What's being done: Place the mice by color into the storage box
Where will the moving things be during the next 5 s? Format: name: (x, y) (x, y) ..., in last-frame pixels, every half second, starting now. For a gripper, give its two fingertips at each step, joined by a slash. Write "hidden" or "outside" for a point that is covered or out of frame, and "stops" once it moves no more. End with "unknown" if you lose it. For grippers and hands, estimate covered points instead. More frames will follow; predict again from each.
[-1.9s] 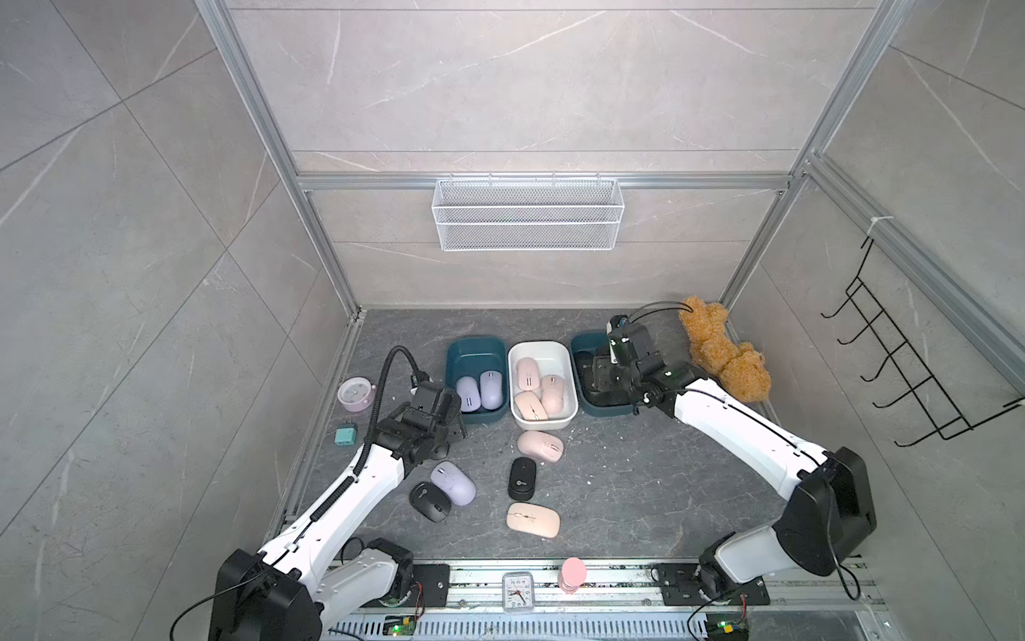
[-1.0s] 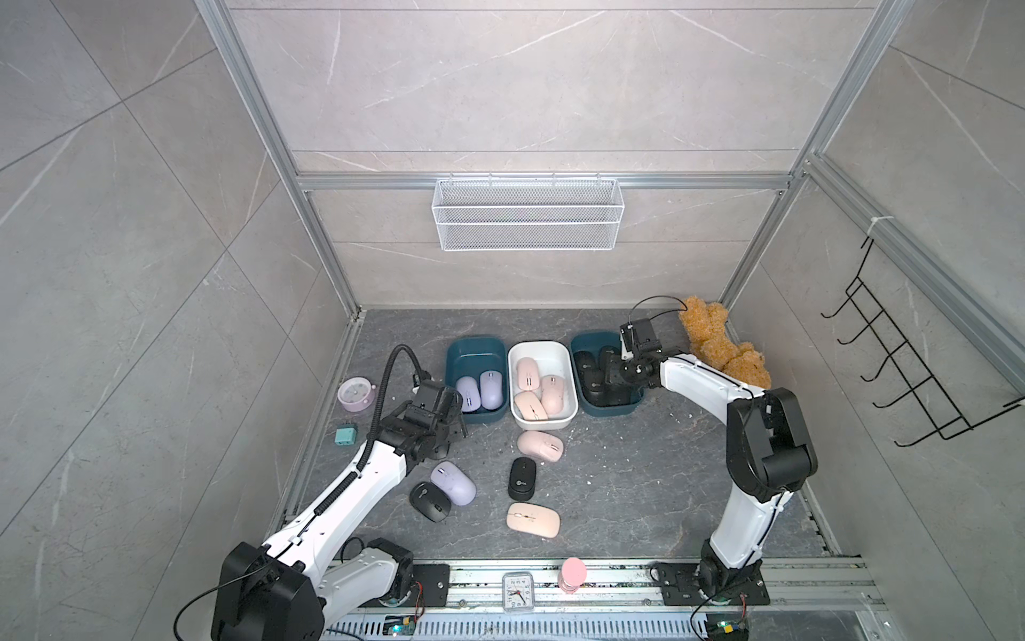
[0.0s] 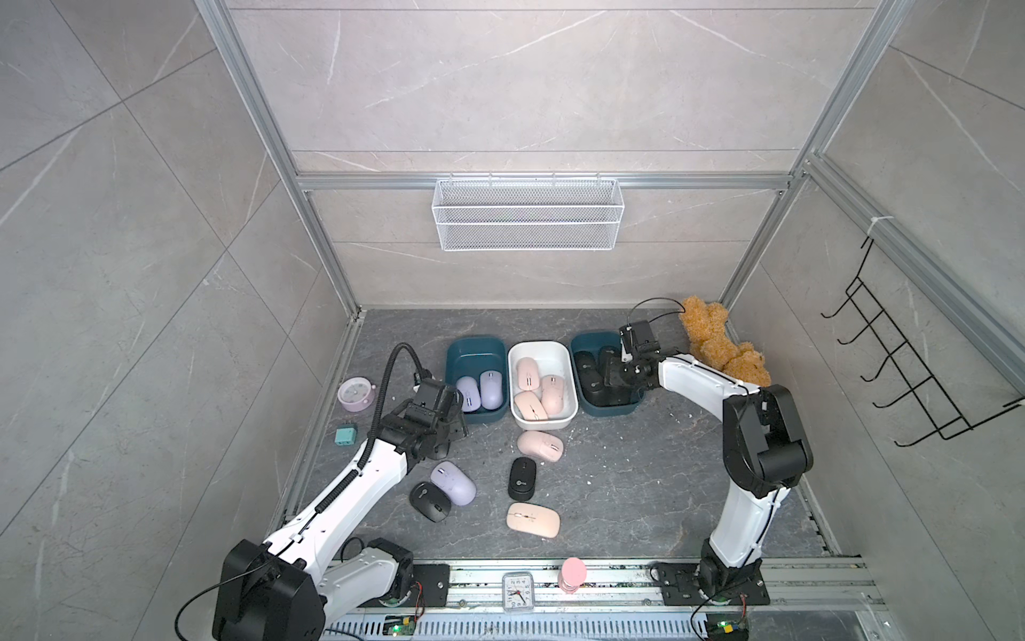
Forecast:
peach mouse: (533, 519) (533, 519) (533, 519) (533, 519) (533, 519) (533, 519) (532, 519) (532, 519) (529, 515) (525, 486) (532, 432)
robot's left gripper: (433, 428)/(459, 419) (432, 427)/(458, 418) (432, 444)/(459, 434) (431, 460)/(457, 450) (425, 458)/(451, 447) (423, 458)/(449, 446) (423, 458)/(449, 446) (423, 458)/(449, 447) (423, 458)/(449, 447) (422, 455)/(449, 443) (425, 448)/(451, 438)
robot's right gripper: (607, 376)/(631, 378) (611, 364)/(635, 367) (599, 395)/(623, 397) (553, 470)/(574, 457) (530, 536)/(547, 510) (524, 533)/(541, 505) (525, 534)/(541, 505) (525, 533)/(539, 508) (524, 529)/(537, 505) (516, 514)/(531, 489) (529, 440)/(550, 425)

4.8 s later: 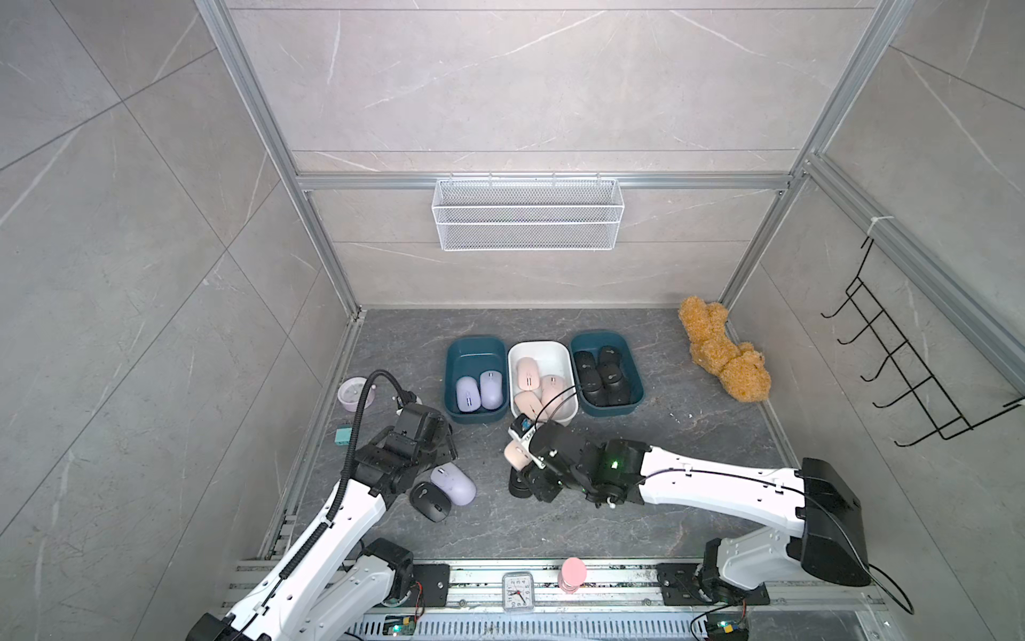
peach mouse: (527, 452) (540, 401) (551, 361) (549, 362) hidden hidden hidden hidden (544, 372) stops
robot's left gripper: (423, 451)/(449, 440) (429, 437)/(455, 428) (433, 425)/(460, 417) (437, 421)/(463, 414) (437, 421)/(463, 414) (436, 420)/(463, 413) stops
robot's right gripper: (520, 476)/(538, 455) (537, 394)/(559, 385) (544, 366)/(566, 362) (542, 362)/(563, 359) (540, 361)/(560, 360) (540, 364)/(561, 363) (539, 365)/(560, 363) (538, 373)/(558, 371) (537, 374)/(560, 371) (535, 367)/(559, 366) (535, 365)/(559, 365)

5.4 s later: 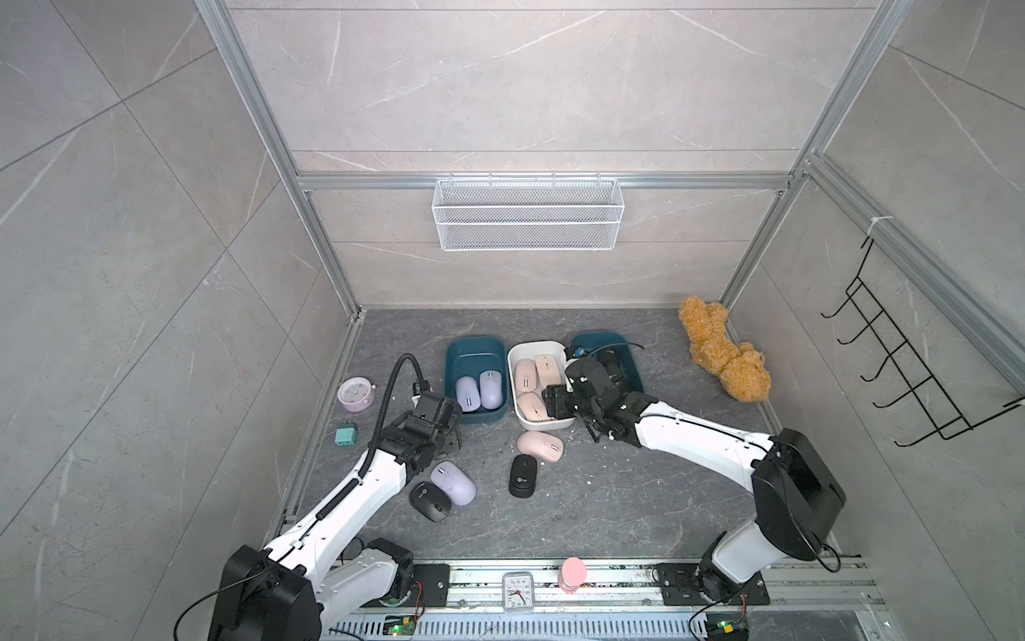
black mouse: (436, 444) (436, 444) (436, 444) (437, 443) (439, 442) (440, 441) (440, 441) (436, 442) (445, 421) (513, 371) (566, 351)
robot's left gripper: (424, 438)/(452, 431) (422, 442)/(449, 432) (425, 448)/(451, 438) (428, 446)/(454, 437) (430, 444)/(455, 435) (430, 443)/(455, 435) (434, 445)/(456, 439) (425, 446)/(447, 439) (427, 420)/(452, 415) (500, 370)/(524, 371) (560, 346)/(582, 348)
robot's right gripper: (543, 394)/(567, 391) (551, 418)/(575, 415) (548, 420)/(572, 417) (547, 420)/(571, 417) (546, 421)/(570, 418) (544, 420)/(568, 418) (544, 420)/(568, 418) (544, 420)/(568, 418) (552, 407)/(577, 408) (622, 387)/(645, 397) (638, 391)/(658, 405)

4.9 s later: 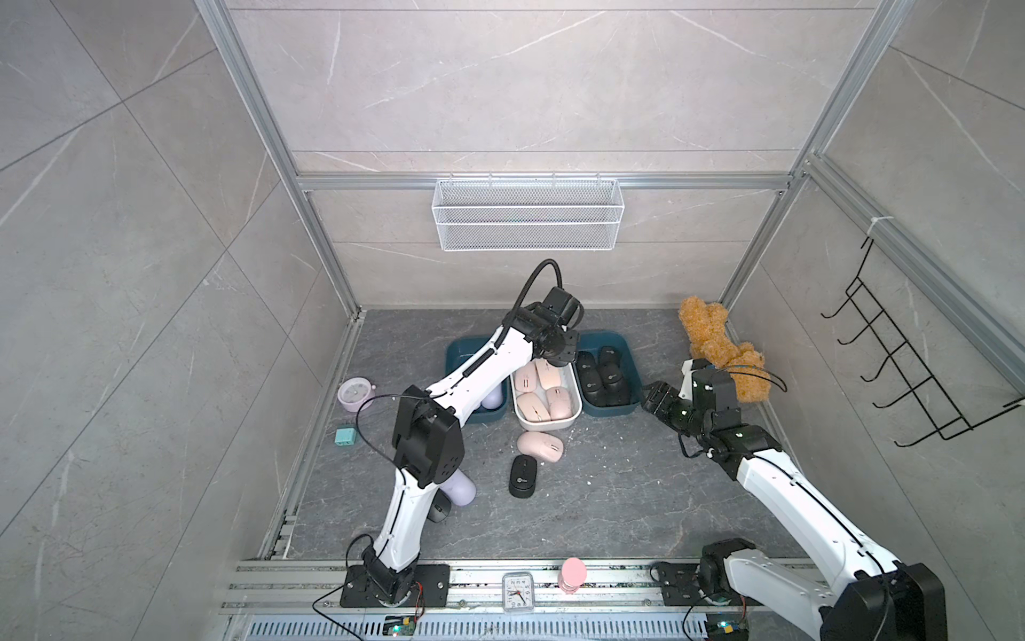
black mouse: (561, 351) (585, 353) stops
robot's left gripper: (552, 349)/(574, 351) (578, 349)/(599, 350) (587, 358)/(607, 358) (585, 356)/(605, 355) (582, 354)/(604, 353) (584, 351)/(608, 349) (583, 336)/(608, 335) (530, 347)/(557, 345) (427, 402)/(453, 390) (418, 427)/(445, 414) (419, 431)/(446, 418)
robot's right gripper: (639, 390)/(659, 404) (636, 395)/(656, 409) (636, 397)/(655, 411) (635, 398)/(654, 412) (636, 398)/(654, 412) (636, 399)/(654, 413) (635, 401)/(654, 410) (586, 427)/(610, 425) (537, 467)/(565, 460) (518, 479)/(549, 476) (508, 482)/(540, 480)

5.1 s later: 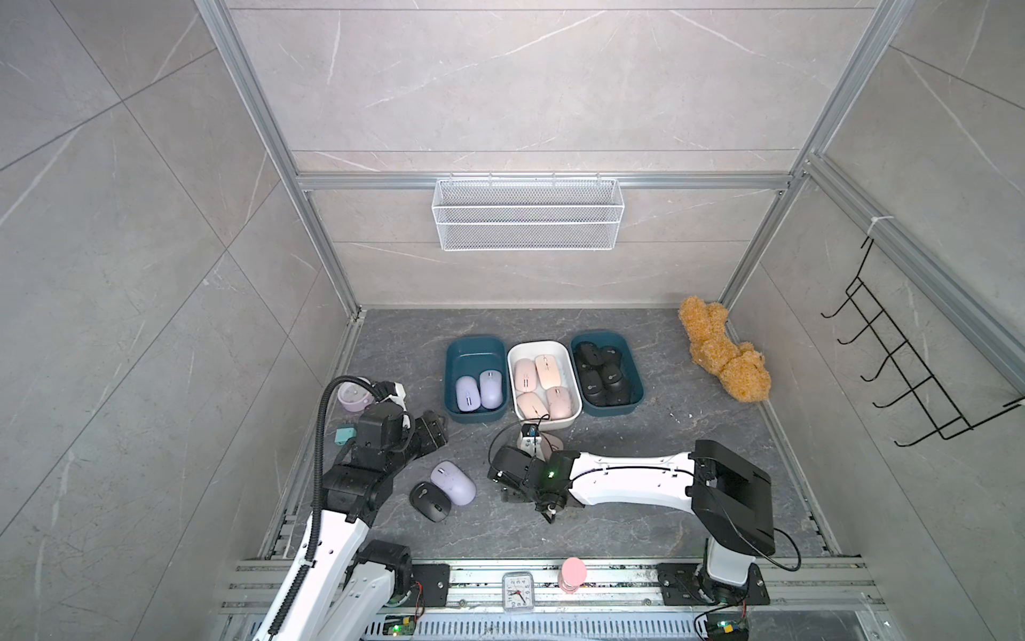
flat black mouse: hidden hidden hidden hidden hidden hidden (573, 397) (599, 364) (610, 348) stops
robot's left gripper: (419, 431)/(446, 418) (421, 431)/(447, 418) (420, 430)/(447, 417) (421, 431)/(448, 418) (422, 430)/(449, 417) (428, 404)/(456, 393) (446, 379)/(471, 369) (451, 367)/(476, 360) stops
robot's right gripper: (507, 481)/(539, 479) (507, 478)/(537, 478) (509, 477)/(536, 478) (510, 476)/(535, 477) (509, 465)/(534, 463) (518, 438)/(544, 435) (562, 393)/(587, 390) (588, 355)/(611, 356) (603, 346)/(625, 349) stops

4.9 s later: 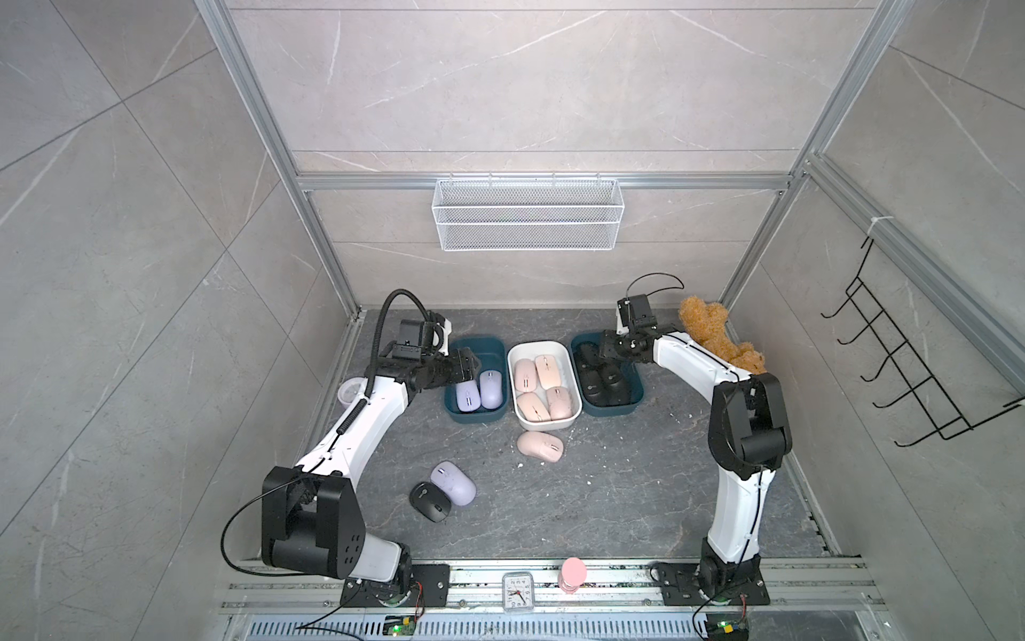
robot's right gripper: (601, 347)/(622, 349) (600, 347)/(620, 349) (601, 350)/(622, 351) (600, 352)/(622, 352) (600, 350)/(624, 351) (599, 361)/(624, 361) (565, 427)/(588, 418) (547, 458)/(568, 444) (543, 457)/(563, 444) (535, 455)/(555, 441) (519, 485)/(537, 466)

